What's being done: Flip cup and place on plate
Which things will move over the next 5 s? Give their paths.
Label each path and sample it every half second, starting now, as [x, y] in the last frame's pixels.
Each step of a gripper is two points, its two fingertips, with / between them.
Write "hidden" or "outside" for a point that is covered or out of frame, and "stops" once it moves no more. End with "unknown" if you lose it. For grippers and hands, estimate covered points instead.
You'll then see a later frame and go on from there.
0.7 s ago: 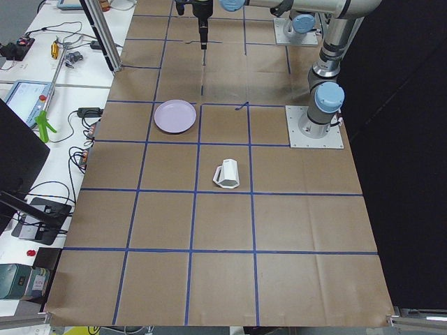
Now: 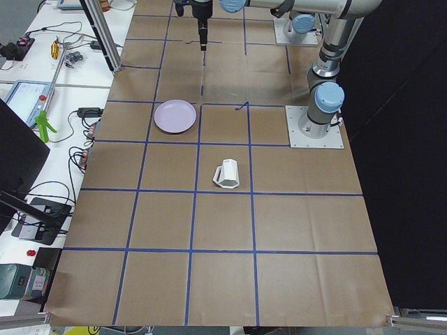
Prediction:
white faceted mug: [227, 174] [227, 174] [227, 174] [227, 174] [227, 174] [227, 174] [227, 174] [227, 174] [226, 173] [226, 173] [228, 156]
black robot gripper: [203, 51]/[203, 47] [210, 89]/[209, 83] [216, 127]/[215, 119] [224, 161]/[223, 151] [231, 185]/[231, 175] [232, 175]/[232, 176] [233, 166]/[232, 177] [232, 168]/[231, 176] [230, 170]/[230, 175] [229, 170]/[229, 173] [230, 153]/[230, 156]

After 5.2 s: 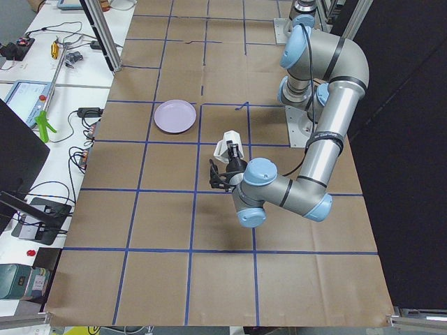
white faceted mug: [229, 147] hidden hidden hidden [173, 78] [168, 94] [169, 101] [170, 108] stops
black robot gripper: [230, 144]/[230, 147] [216, 107]/[216, 109] [202, 78]/[202, 80] [188, 73]/[188, 72] [175, 71]/[175, 68] [170, 87]/[170, 85] [171, 94]/[171, 92] [172, 102]/[172, 99] [175, 98]/[174, 93] [182, 86]/[180, 79] [199, 64]/[198, 60]

